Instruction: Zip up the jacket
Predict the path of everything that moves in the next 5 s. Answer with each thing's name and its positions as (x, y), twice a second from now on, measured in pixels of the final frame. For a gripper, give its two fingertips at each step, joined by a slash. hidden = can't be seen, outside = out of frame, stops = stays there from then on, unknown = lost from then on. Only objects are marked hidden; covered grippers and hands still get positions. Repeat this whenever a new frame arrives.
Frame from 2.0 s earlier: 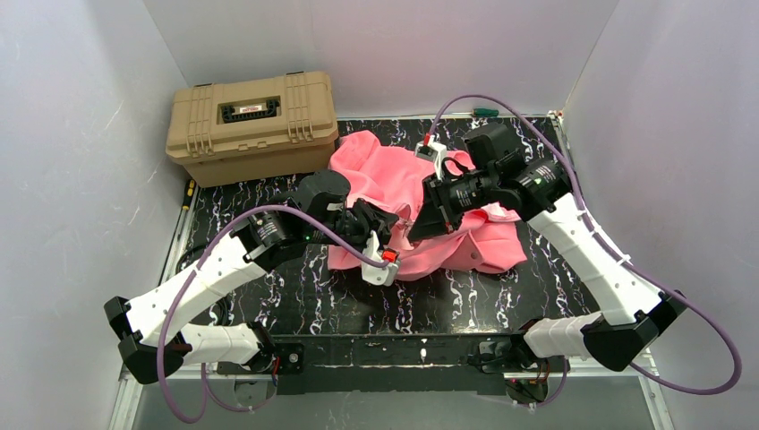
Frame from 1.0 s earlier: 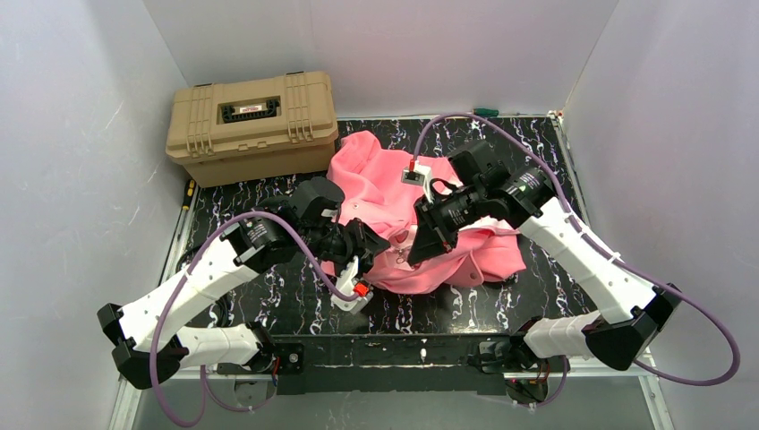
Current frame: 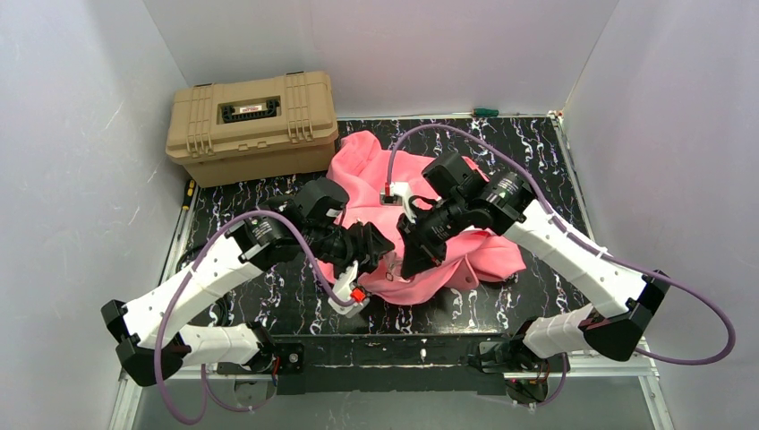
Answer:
robot's left gripper: (393, 248)/(385, 256) (394, 235)/(380, 257) (381, 250)/(380, 279) (389, 238)/(391, 263) (389, 243)/(391, 264) (391, 242)/(393, 263) (390, 244)/(391, 249) (388, 243)/(388, 245) (391, 243)/(391, 245) (391, 249)/(391, 251) (392, 253)/(392, 256)
robot's right gripper: (401, 275)/(401, 275) (399, 278)/(399, 278) (400, 269)/(400, 269) (401, 264)/(401, 264) (404, 261)/(404, 261) (403, 258)/(403, 258) (404, 258)/(404, 258) (406, 262)/(406, 262) (406, 261)/(406, 261) stops

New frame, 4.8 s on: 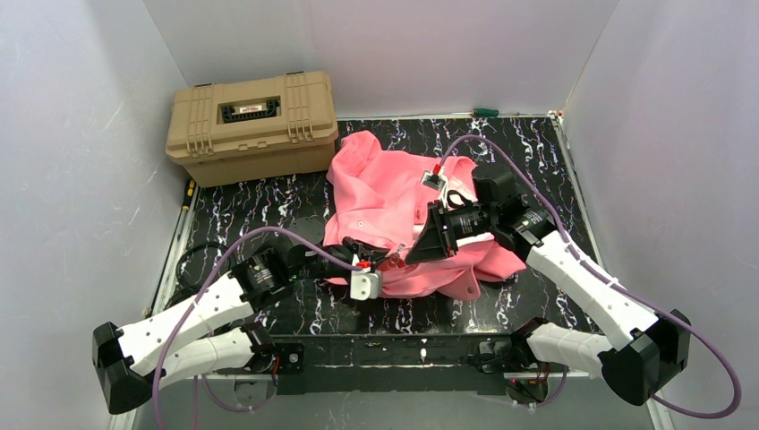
robot's right gripper: (405, 259)/(405, 257) (405, 256)/(410, 252) (410, 251)/(420, 242) (423, 244)/(441, 223) (404, 271)/(417, 248) (396, 286)/(406, 265) (396, 280)/(405, 261) (395, 276)/(400, 264) (395, 270)/(399, 261) (398, 268)/(402, 262) (400, 267)/(400, 267)

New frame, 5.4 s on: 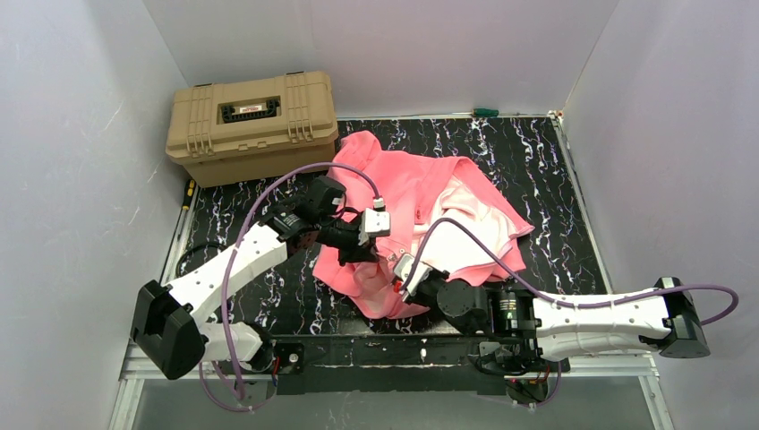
robot's right gripper: (401, 265)/(401, 265) (412, 246)/(412, 246) (396, 271)/(406, 258) (401, 268)/(406, 259) (395, 275)/(398, 269) (392, 277)/(394, 271) (392, 278)/(394, 273) (393, 281)/(394, 275) (391, 280)/(392, 276) (389, 278)/(391, 272) (394, 272)/(394, 266)

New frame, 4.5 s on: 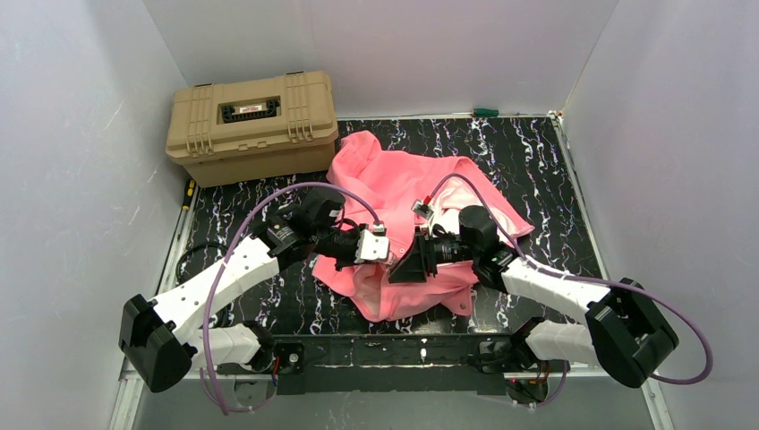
robot's right gripper: (388, 277)/(390, 271) (394, 271)/(394, 265) (397, 274)/(397, 268) (396, 280)/(397, 276) (387, 276)/(389, 272) (389, 272)/(389, 271) (396, 268)/(396, 268) (391, 289)/(404, 264) (393, 283)/(402, 269) stops

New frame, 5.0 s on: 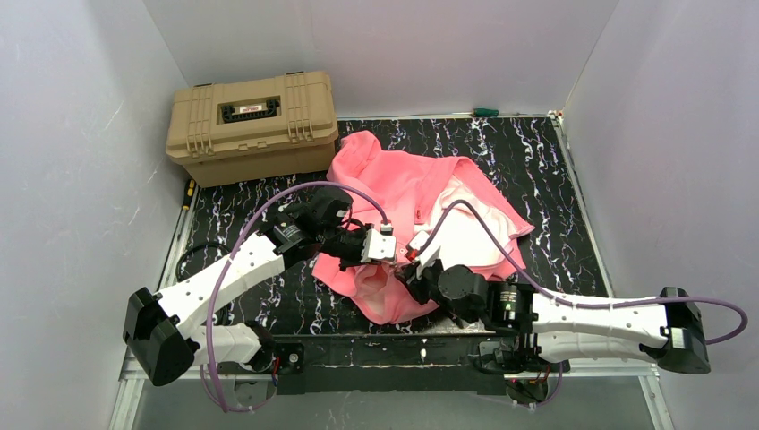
robot's left gripper: (382, 261)/(381, 264) (382, 263)/(382, 265) (382, 263)/(381, 265) (382, 263)/(381, 266) (382, 263)/(381, 266) (383, 263)/(383, 265) (385, 268)/(384, 270) (384, 272)/(383, 275) (385, 255)/(381, 272) (384, 244)/(381, 268) (390, 253)/(387, 272)

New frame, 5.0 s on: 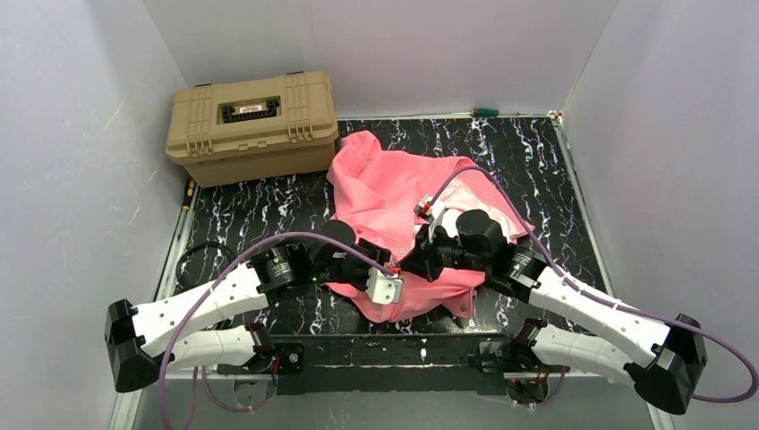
robot's left gripper: (390, 254)/(387, 271) (389, 263)/(389, 265) (389, 265)/(389, 267) (389, 277)/(389, 279) (394, 297)/(392, 299) (393, 279)/(393, 282) (392, 279)/(392, 281) (394, 276)/(394, 278) (394, 276)/(393, 278) (393, 277)/(393, 279) (391, 283)/(391, 285)
robot's right gripper: (397, 264)/(397, 264) (399, 265)/(399, 265) (399, 266)/(399, 266) (398, 267)/(398, 267) (404, 271)/(404, 271) (418, 276)/(431, 258) (407, 272)/(412, 261) (403, 276)/(405, 266) (402, 281)/(404, 274) (403, 277)/(403, 277) (398, 283)/(398, 283)

